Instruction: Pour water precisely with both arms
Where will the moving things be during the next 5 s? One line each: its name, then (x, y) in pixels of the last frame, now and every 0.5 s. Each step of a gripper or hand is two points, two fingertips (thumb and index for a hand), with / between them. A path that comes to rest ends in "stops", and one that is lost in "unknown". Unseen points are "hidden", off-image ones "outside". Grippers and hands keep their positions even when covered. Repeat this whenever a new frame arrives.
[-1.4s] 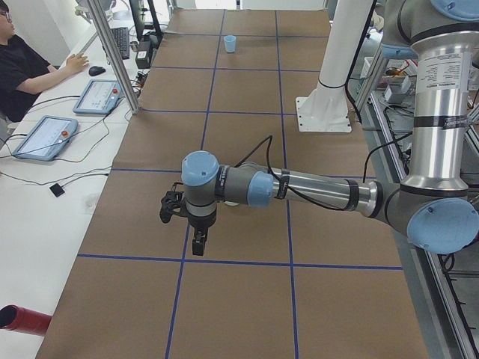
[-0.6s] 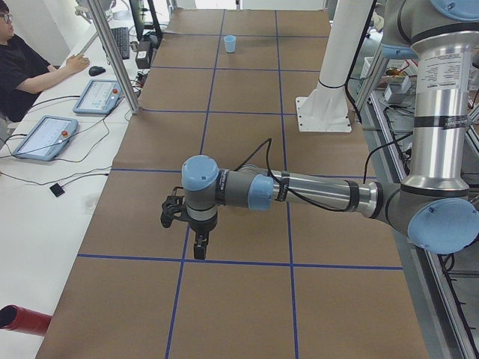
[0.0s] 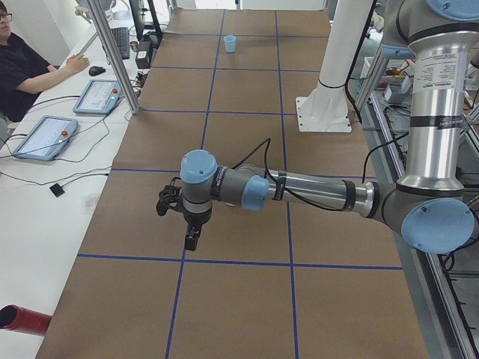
pale green bowl: (231, 196) (231, 196) (231, 196) (231, 196) (231, 196) (231, 196) (225, 167) (218, 137) (215, 114) (215, 104) (216, 107)
robot's left gripper: (192, 247)/(201, 223) (194, 233)/(199, 210) (212, 210)/(212, 189) (232, 209)/(232, 189) (238, 211)/(238, 192) (238, 211)/(238, 199) (238, 199)/(238, 199) (226, 163)/(226, 162) (220, 115)/(220, 115) stops

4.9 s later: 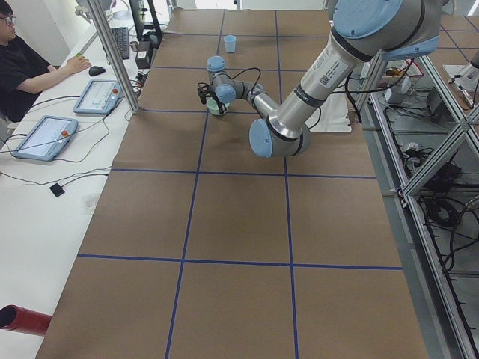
human hand: (82, 56)/(91, 61) (82, 56)/(91, 61) (83, 56)/(92, 61) (83, 56)/(92, 61) (82, 58)/(91, 62) (79, 59)/(88, 63) stops
robot's left gripper: (222, 113)/(221, 113) (219, 114)/(218, 111) (212, 108)/(207, 95) (212, 102)/(206, 88) (212, 103)/(206, 89) (211, 108)/(206, 94) (210, 113)/(205, 99) stops
robot's right gripper: (235, 5)/outside (235, 5)/outside (228, 2)/outside (231, 3)/outside (241, 14)/(243, 7) (245, 27)/(248, 19) (242, 39)/(245, 30) (238, 44)/(241, 36) (236, 48)/(239, 39) (234, 51)/(237, 42) (232, 50)/(234, 41)

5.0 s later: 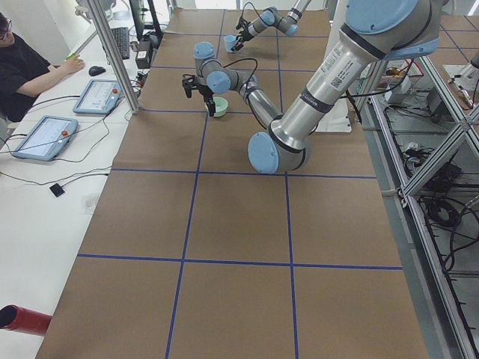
light blue cup: (230, 43) (229, 42) (228, 41) (227, 40) (219, 42) (211, 45) (205, 48) (213, 65) (218, 74) (222, 82) (220, 87)
robot's left gripper: (211, 116)/(207, 103) (212, 117)/(207, 103) (211, 117)/(207, 104) (211, 117)/(207, 103) (211, 116)/(207, 103) (205, 131)/(203, 116) (194, 141)/(195, 126) (190, 146)/(190, 130) (184, 153)/(186, 138) (183, 157)/(184, 142) (182, 161)/(184, 146)
robot's right gripper: (232, 50)/(234, 41) (230, 49)/(233, 40) (228, 50)/(230, 41) (226, 48)/(227, 40) (217, 43)/(218, 36) (203, 43)/(201, 37) (210, 57)/(204, 52) (218, 72)/(210, 67) (226, 83)/(217, 78) (231, 90)/(222, 84) (229, 92)/(219, 86)

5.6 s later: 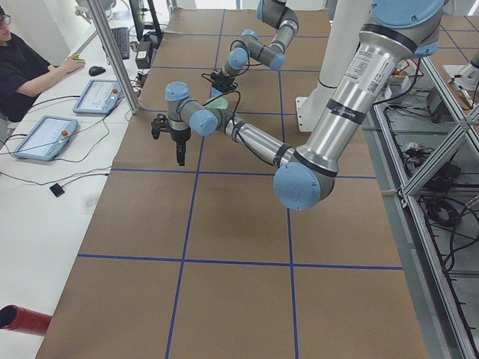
light blue cup: (217, 93) (216, 93) (216, 92) (217, 87) (221, 73) (224, 55) (228, 36) (230, 32) (232, 31) (233, 33) (235, 36)
robot's right gripper: (226, 90)/(216, 84) (226, 90)/(216, 85) (225, 88)/(214, 83) (225, 91)/(214, 85) (225, 79)/(216, 70) (225, 59)/(219, 50) (228, 44)/(225, 37) (230, 38)/(228, 32) (232, 38)/(230, 32) (233, 40)/(231, 34) (235, 43)/(233, 37)

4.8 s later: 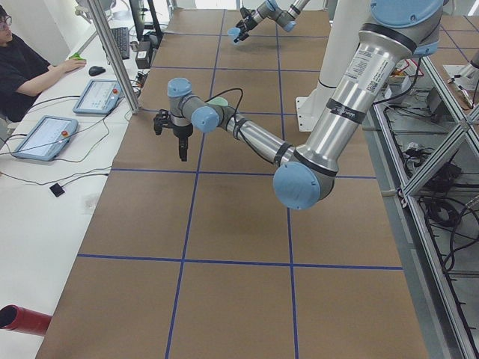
robot's left gripper: (184, 161)/(186, 145) (184, 160)/(185, 144) (184, 159)/(185, 144) (184, 159)/(185, 144) (184, 159)/(185, 144) (184, 160)/(185, 144) (184, 159)/(185, 143) (186, 143)/(188, 128) (205, 123)/(206, 108) (218, 118)/(219, 104) (218, 116)/(218, 103)
robot's right gripper: (234, 42)/(232, 36) (236, 44)/(233, 37) (236, 44)/(234, 37) (239, 44)/(235, 36) (241, 45)/(237, 37) (241, 40)/(237, 33) (236, 32)/(232, 25) (226, 26)/(222, 19) (215, 19)/(212, 11) (219, 16)/(215, 8) (222, 17)/(220, 10)

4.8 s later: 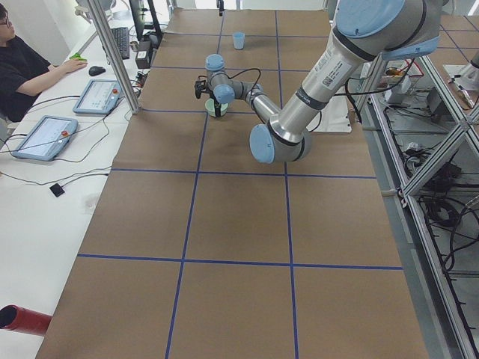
pale green bowl: (216, 107) (215, 107) (215, 108) (215, 120) (217, 147) (218, 173) (221, 199) (226, 222) (228, 236) stops
robot's left gripper: (218, 117)/(219, 103) (217, 117)/(217, 106) (215, 117)/(215, 114) (213, 112)/(213, 112) (200, 123)/(200, 123) (209, 174)/(209, 174) (224, 211)/(225, 211) (226, 238)/(226, 237) (220, 253)/(223, 241) (202, 239)/(209, 217) (172, 225)/(183, 202)

